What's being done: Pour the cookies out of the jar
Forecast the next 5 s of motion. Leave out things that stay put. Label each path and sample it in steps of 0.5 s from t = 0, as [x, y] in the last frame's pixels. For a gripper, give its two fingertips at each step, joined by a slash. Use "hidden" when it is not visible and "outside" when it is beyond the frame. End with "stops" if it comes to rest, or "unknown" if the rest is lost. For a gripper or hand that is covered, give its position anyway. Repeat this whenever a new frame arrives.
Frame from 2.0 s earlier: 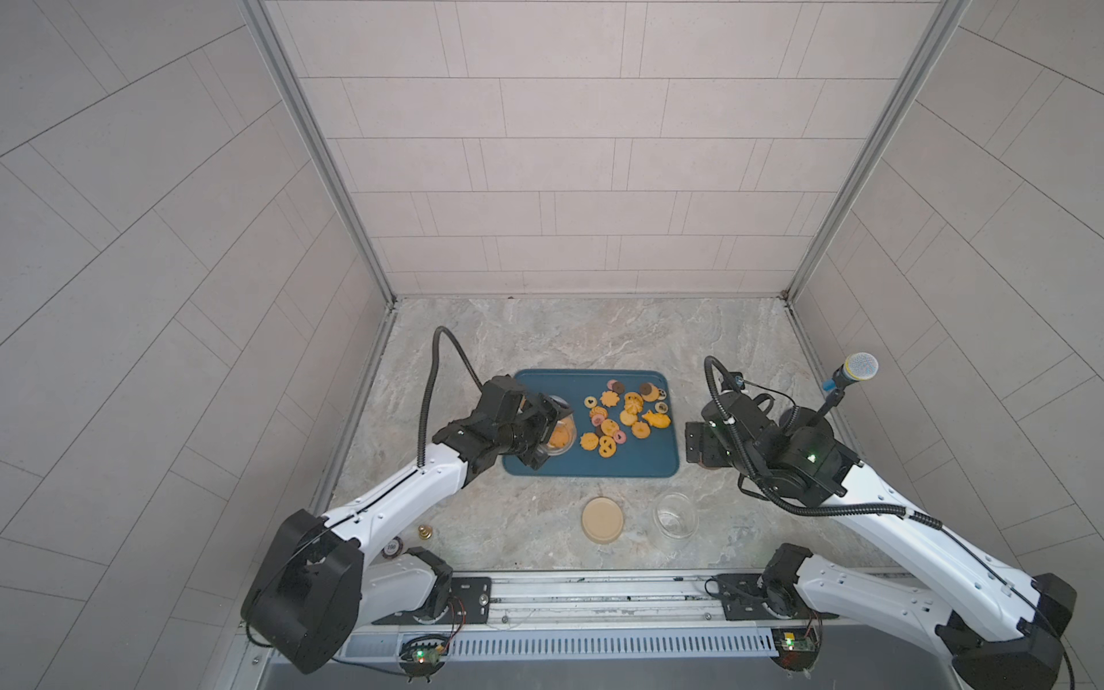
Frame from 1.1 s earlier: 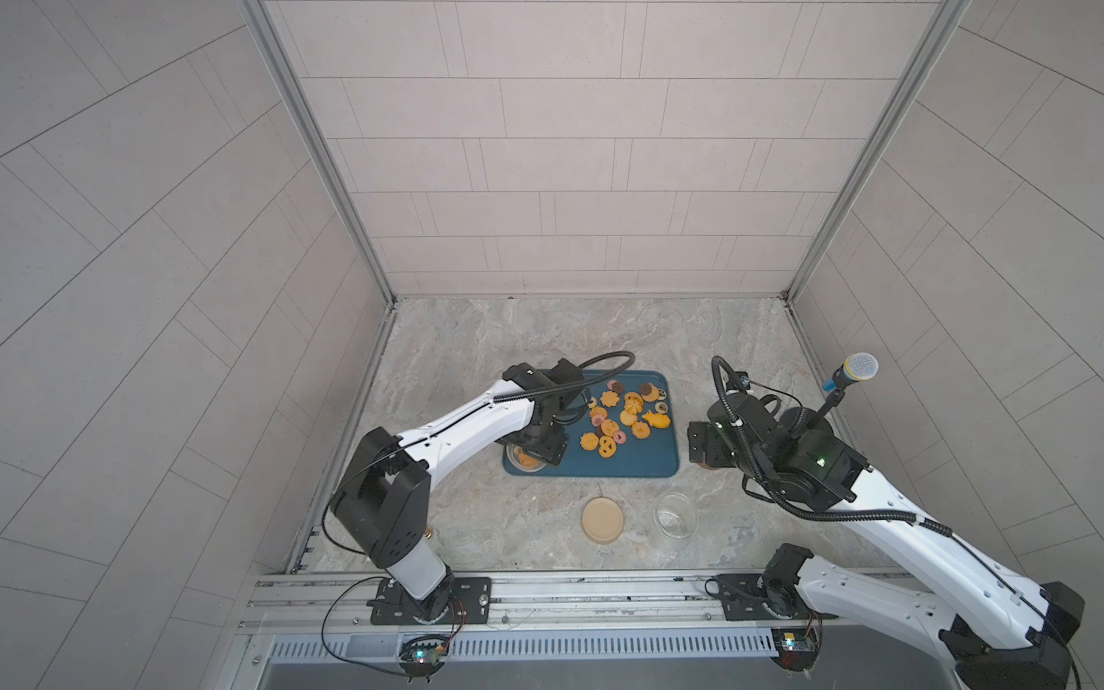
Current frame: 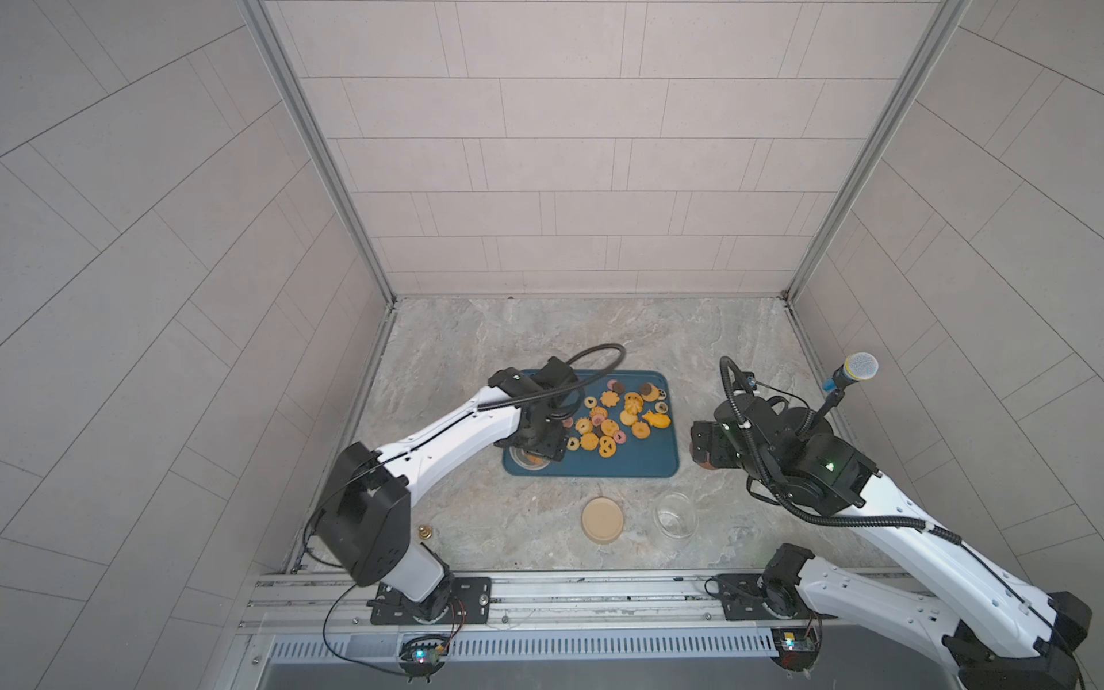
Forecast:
clear plastic jar: [535, 443] [538, 423] [545, 422] [549, 424] [547, 426] [551, 417] [543, 400] [532, 403] [539, 424] [549, 424] [551, 423]
batch of assorted cookies: [538, 447] [548, 430] [550, 428] [550, 431] [545, 437] stops
left gripper: [557, 455]/[509, 440] [543, 412]/[530, 456] [546, 401]/[552, 456] [562, 400]/[552, 455] [562, 404]/[548, 457] [568, 395]/[550, 449] [560, 388]/[539, 420] [553, 406]/[532, 408] [563, 437]/[545, 430] [570, 442]/[555, 435] [572, 442]/[557, 435]
right gripper: [693, 455]/[692, 426] [693, 455]/[693, 426] [693, 455]/[693, 426] [695, 455]/[693, 426] [700, 457]/[697, 427] [702, 457]/[699, 428] [689, 441]/[689, 422] [660, 422]/[665, 414] [608, 418]/[617, 412] [557, 416]/[569, 409] [544, 414]/[558, 407]

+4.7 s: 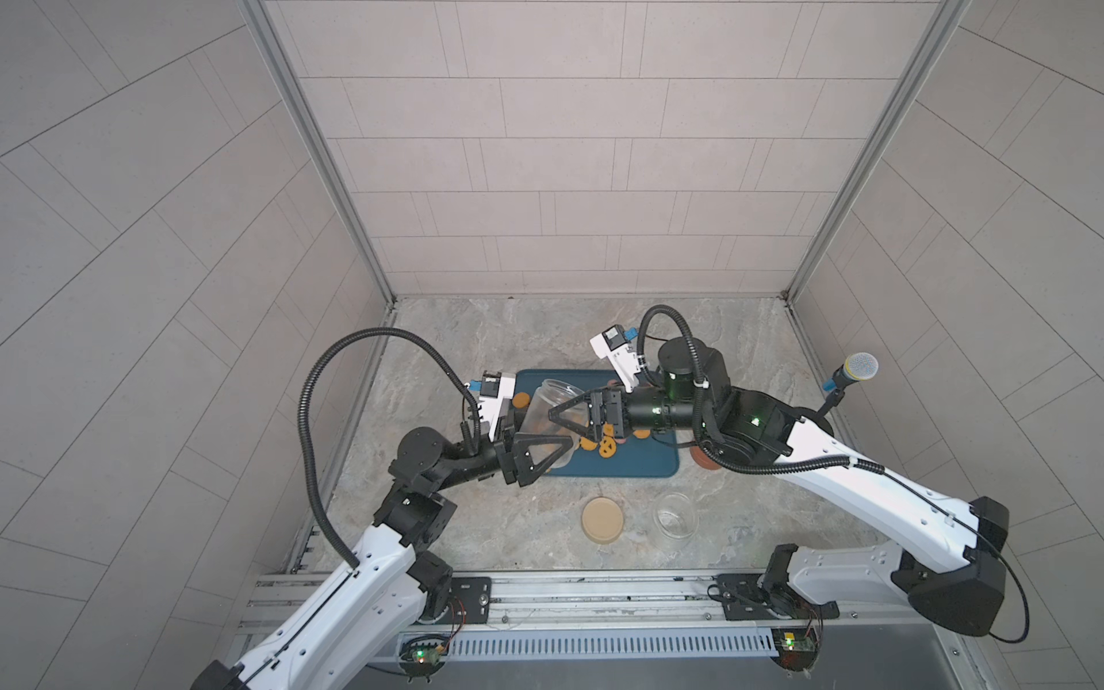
clear plastic jar: [550, 423] [552, 423] [553, 424] [563, 422] [609, 408] [609, 436] [565, 499] [547, 501] stops
left gripper: [571, 442]/[555, 435] [573, 443]/[558, 435] [575, 444]/[560, 436] [571, 440]/[556, 432] [539, 417]/[525, 409] [507, 425]/[497, 409] [499, 424]/[487, 406] stops
right gripper: [547, 414]/[561, 407] [542, 413]/[557, 406] [538, 413]/[553, 406] [545, 410]/[561, 403] [590, 401]/[606, 389] [589, 432]/[614, 420] [543, 494]/[579, 505] [523, 513]/[562, 523] [514, 519]/[555, 529] [534, 499]/[569, 510] [641, 447]/[657, 439]

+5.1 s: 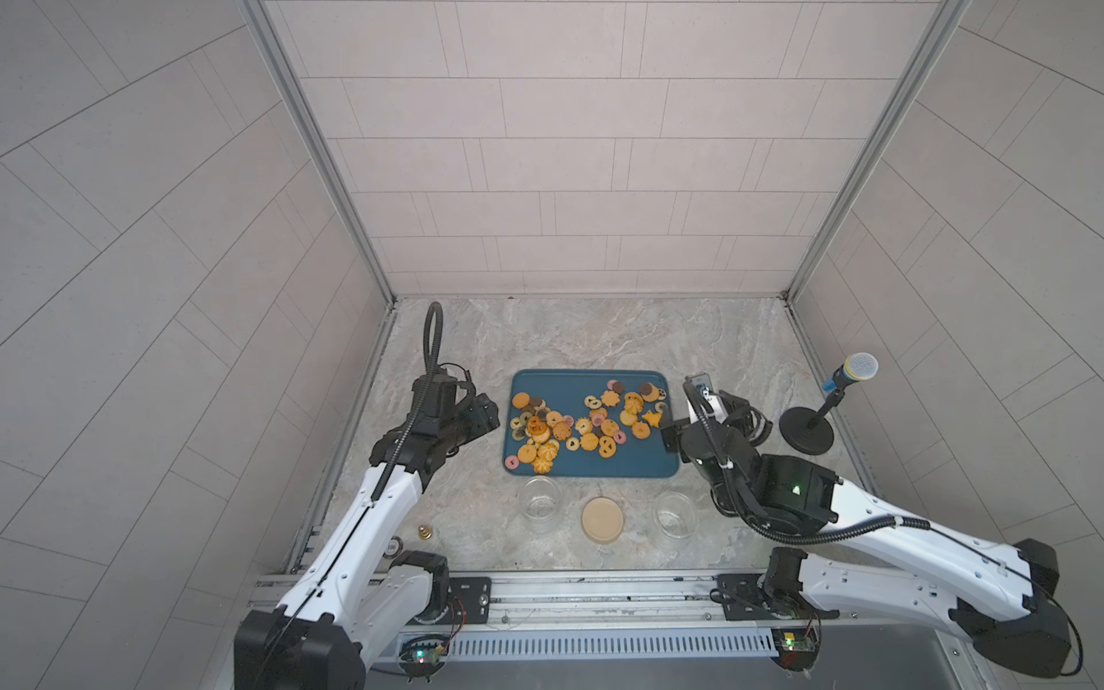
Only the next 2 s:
left gripper: [499, 421]/[486, 402] [445, 404]/[397, 411] [440, 411]/[390, 419] [478, 395]/[412, 409] [484, 388]/[414, 403]
right gripper: [662, 436]/[674, 424] [709, 400]/[752, 395] [723, 407]/[771, 404] [714, 398]/[778, 404] [714, 391]/[781, 398]

